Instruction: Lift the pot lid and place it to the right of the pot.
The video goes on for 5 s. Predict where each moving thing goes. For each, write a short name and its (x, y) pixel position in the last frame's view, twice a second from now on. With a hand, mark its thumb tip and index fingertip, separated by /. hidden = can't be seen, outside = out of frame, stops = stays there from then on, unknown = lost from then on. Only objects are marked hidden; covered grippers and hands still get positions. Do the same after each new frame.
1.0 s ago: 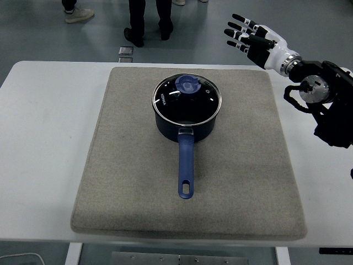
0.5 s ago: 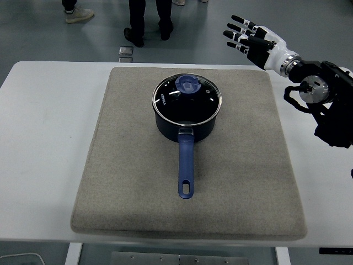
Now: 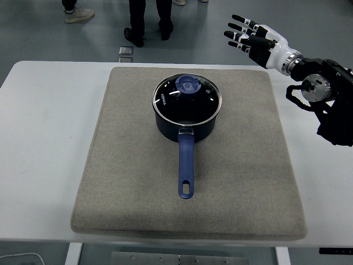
black and white robot hand: (224, 34)/(233, 16) (215, 38)/(222, 16) (198, 55)/(198, 24) (194, 66)/(182, 29) (199, 85)/(175, 53) (199, 90)/(171, 64) (197, 96)/(169, 71) (197, 95)/(173, 76) (197, 94)/(174, 78) (196, 93)/(174, 78) (198, 89)/(175, 74)

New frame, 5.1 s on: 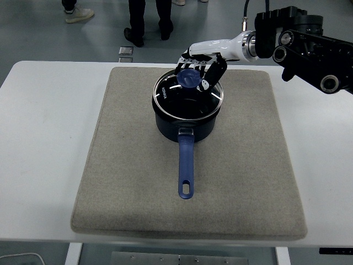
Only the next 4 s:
glass lid with blue knob: (189, 93) (218, 86) (244, 80) (262, 91) (256, 98) (250, 103) stops
black and white robot hand: (198, 88)/(175, 73) (222, 82)/(204, 65) (247, 76)/(232, 58) (264, 88)/(252, 71) (258, 96)/(249, 78) (252, 102)/(243, 82) (249, 99)/(241, 69) (242, 84)/(239, 53) (235, 65)/(241, 35)

